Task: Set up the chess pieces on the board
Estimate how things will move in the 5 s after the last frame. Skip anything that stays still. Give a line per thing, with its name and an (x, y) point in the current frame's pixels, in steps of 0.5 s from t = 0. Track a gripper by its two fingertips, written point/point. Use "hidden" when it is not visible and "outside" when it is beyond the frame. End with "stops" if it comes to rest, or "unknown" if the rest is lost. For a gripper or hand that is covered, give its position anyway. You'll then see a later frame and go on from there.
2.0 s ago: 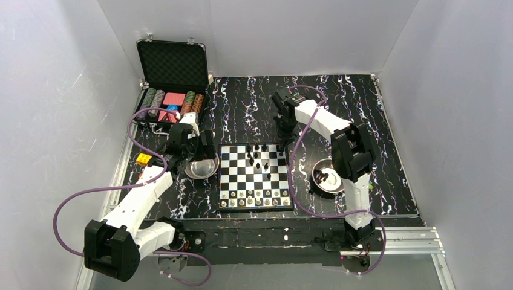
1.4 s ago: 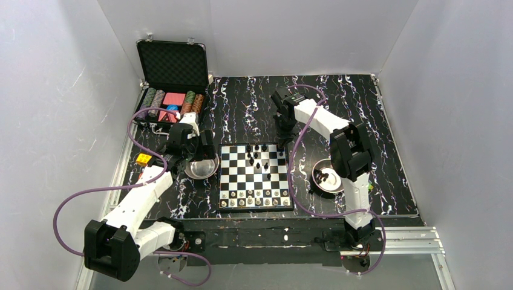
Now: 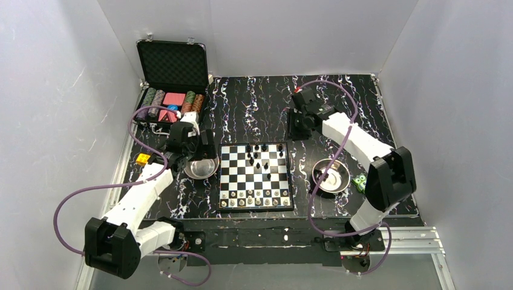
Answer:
black chess piece: (252, 161) (252, 161) (252, 161) (252, 161) (252, 161) (251, 160) (251, 159) hidden (239, 148) stops
left gripper: (204, 159)/(214, 158) (225, 157)/(235, 157) (242, 159)/(250, 158) (246, 158)/(252, 158) (248, 159)/(254, 159) (248, 159)/(254, 158) (245, 158)/(250, 157) (235, 151)/(240, 150) (234, 147)/(239, 146) stops
right gripper: (292, 140)/(289, 135) (303, 159)/(299, 153) (308, 165)/(303, 160) stops

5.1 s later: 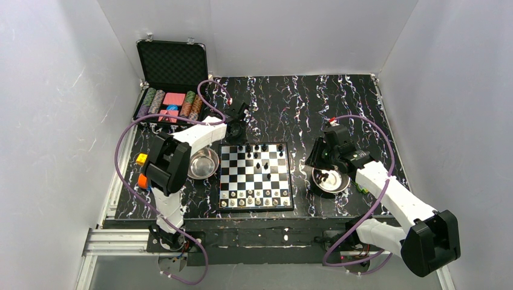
left gripper: (238, 147)/(243, 146) (237, 147)/(244, 146) (234, 139)/(242, 138) (245, 149)/(253, 148) (251, 156)/(259, 155) (254, 161)/(261, 160) (255, 163)/(261, 162) (255, 164)/(261, 163) (256, 164)/(260, 164) (256, 164)/(260, 164) (251, 163)/(255, 162)

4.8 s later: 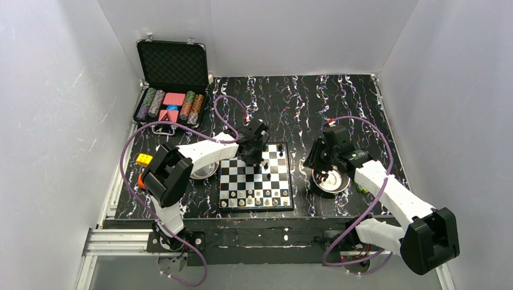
black chess pawn: (257, 165) (244, 161) (238, 152) (239, 153) (240, 154) (241, 155) (241, 155) hidden hidden hidden (241, 155)
left gripper: (256, 164)/(260, 163) (242, 160)/(246, 160) (237, 152)/(241, 151) (237, 152)/(242, 151) (238, 152)/(243, 152) (237, 152)/(244, 151) (261, 161)/(269, 161) (263, 166)/(271, 166) (263, 166)/(270, 166) (264, 166)/(269, 166) (253, 153)/(258, 153)

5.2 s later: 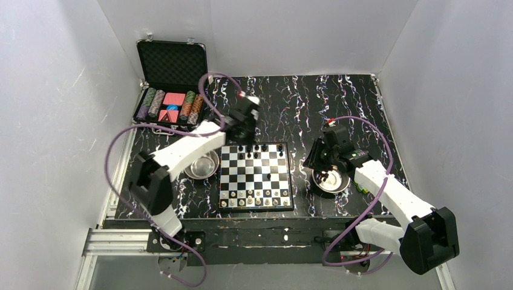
black chess piece: hidden (228, 139) (229, 142) (231, 145) stops
left gripper: (246, 144)/(251, 144) (226, 138)/(231, 137) (227, 141)/(232, 141) (228, 144)/(233, 143) (229, 146)/(234, 145) (230, 146)/(235, 146) (230, 146)/(236, 145) (229, 143)/(236, 142) (221, 130)/(230, 129) (195, 135)/(204, 133) (196, 146)/(204, 143)
right gripper: (308, 169)/(303, 164) (308, 169)/(303, 164) (308, 169)/(303, 164) (308, 169)/(303, 164) (308, 169)/(303, 164) (308, 169)/(303, 164) (308, 169)/(303, 164) (308, 169)/(303, 164) (304, 169)/(299, 165) (279, 170)/(275, 167) (269, 176)/(265, 173)

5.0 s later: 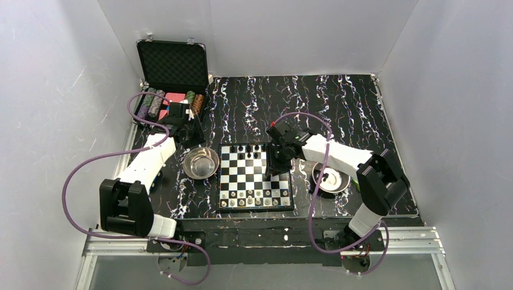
black chess pawn: (269, 176) (269, 176) (269, 176) (269, 176) (269, 175) (264, 163) (265, 157) stops
right gripper: (269, 176)/(265, 173) (269, 176)/(265, 173) (269, 176)/(265, 173) (269, 176)/(266, 173) (270, 174)/(267, 172) (266, 163)/(263, 161) (267, 156)/(264, 154) stops

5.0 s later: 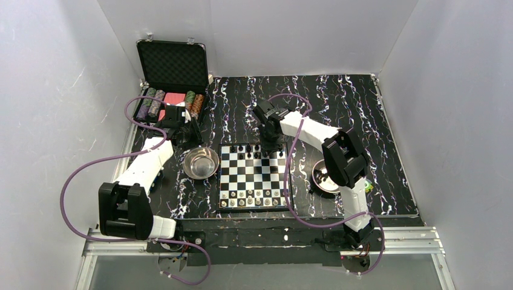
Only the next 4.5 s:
right gripper: (268, 154)/(263, 151) (287, 153)/(283, 149) (330, 167)/(326, 163) (327, 172)/(323, 169) (326, 174)/(322, 171) (326, 175)/(323, 171) (332, 171)/(328, 168) (332, 177)/(328, 173) (331, 183)/(327, 179) (332, 183)/(328, 179)

